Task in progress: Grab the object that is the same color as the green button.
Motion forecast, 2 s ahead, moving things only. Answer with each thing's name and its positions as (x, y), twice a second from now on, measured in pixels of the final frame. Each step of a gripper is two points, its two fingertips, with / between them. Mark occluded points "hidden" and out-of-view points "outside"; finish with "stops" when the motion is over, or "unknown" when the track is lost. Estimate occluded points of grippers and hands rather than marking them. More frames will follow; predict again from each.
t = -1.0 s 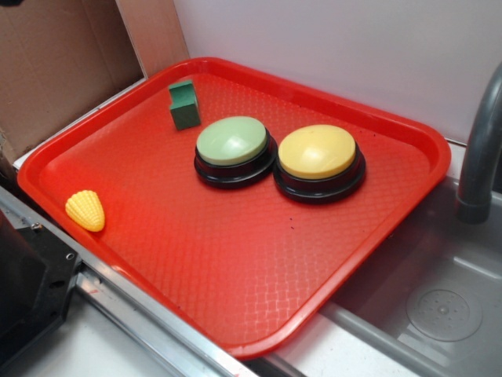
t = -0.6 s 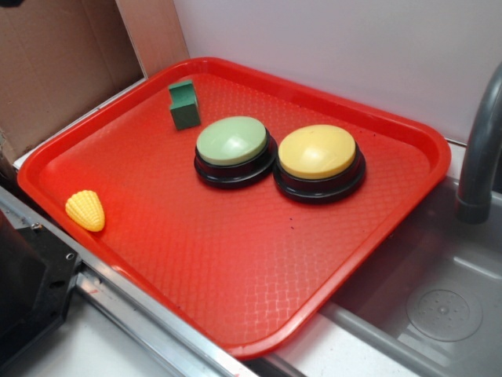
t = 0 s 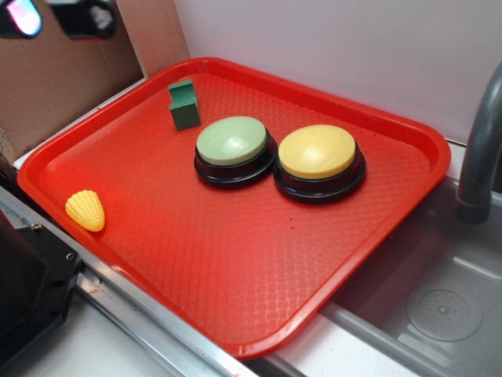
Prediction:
robot's right gripper: (40, 37)/(101, 38) (113, 78)/(174, 68) (156, 110)/(208, 96) (162, 118)/(211, 104) (166, 119)/(205, 111)

